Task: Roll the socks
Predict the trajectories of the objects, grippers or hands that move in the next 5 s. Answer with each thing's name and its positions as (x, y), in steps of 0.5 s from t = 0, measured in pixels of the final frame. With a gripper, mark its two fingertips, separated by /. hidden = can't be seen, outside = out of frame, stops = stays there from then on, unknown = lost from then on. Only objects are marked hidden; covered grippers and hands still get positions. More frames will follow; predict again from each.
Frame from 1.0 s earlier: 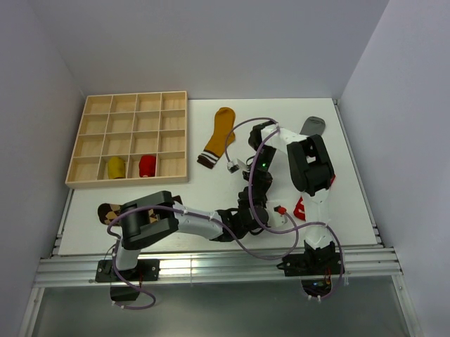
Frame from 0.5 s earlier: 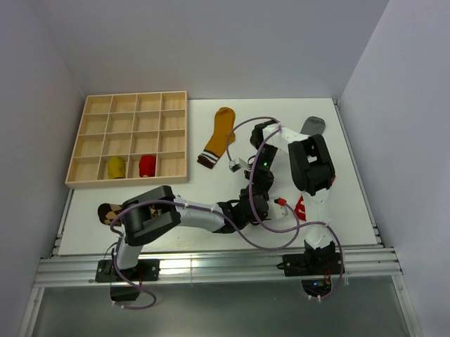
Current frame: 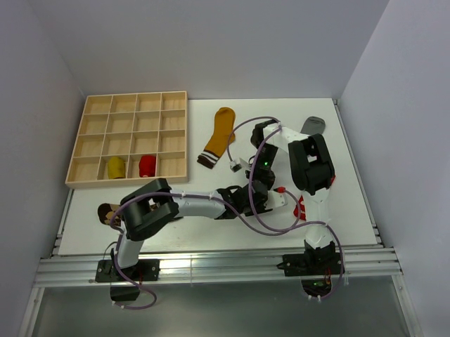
robot's left gripper: (254, 196)/(257, 206) (257, 201)/(258, 204) (259, 203)/(259, 203) (256, 197)/(261, 209) (251, 190)/(256, 203) (248, 190)/(252, 204) (252, 190)/(256, 204) (255, 192)/(258, 204) (257, 199)/(257, 199) (261, 200)/(261, 200) (249, 200)/(250, 200)
robot's right gripper: (264, 197)/(264, 196) (265, 197)/(265, 196) (266, 197)/(266, 196) (266, 197)/(266, 197) (266, 197)/(266, 197) (265, 198)/(265, 197) (263, 199)/(263, 199) (264, 199)/(264, 198) (265, 199)/(265, 198) (262, 163)/(263, 161) (273, 145)/(275, 144)

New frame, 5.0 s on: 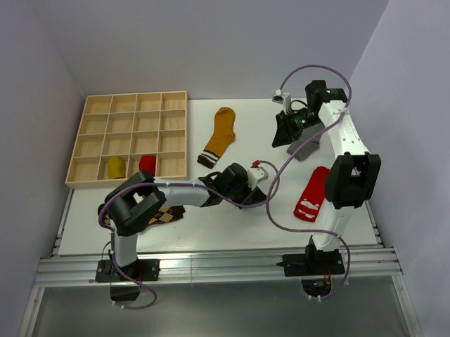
black sock: (254, 197) (229, 173) (186, 147) (187, 163) (187, 168) (187, 168) (182, 166) (177, 165) stops
robot's left gripper: (251, 200)/(251, 200) (226, 170)/(226, 170) (171, 144)/(171, 144) (162, 160)/(162, 160) (168, 166)/(168, 166) (178, 170)/(178, 170) (178, 169)/(178, 169) (178, 167)/(179, 167) (175, 167)/(181, 165) (170, 167)/(182, 162) (162, 163)/(177, 159)
robot's right gripper: (273, 146)/(275, 144) (279, 143)/(281, 141) (279, 141)/(281, 139) (280, 142)/(281, 140) (280, 147)/(282, 146) (281, 150)/(282, 148) (281, 151)/(283, 150) (281, 153)/(283, 151) (281, 157)/(283, 155) stops

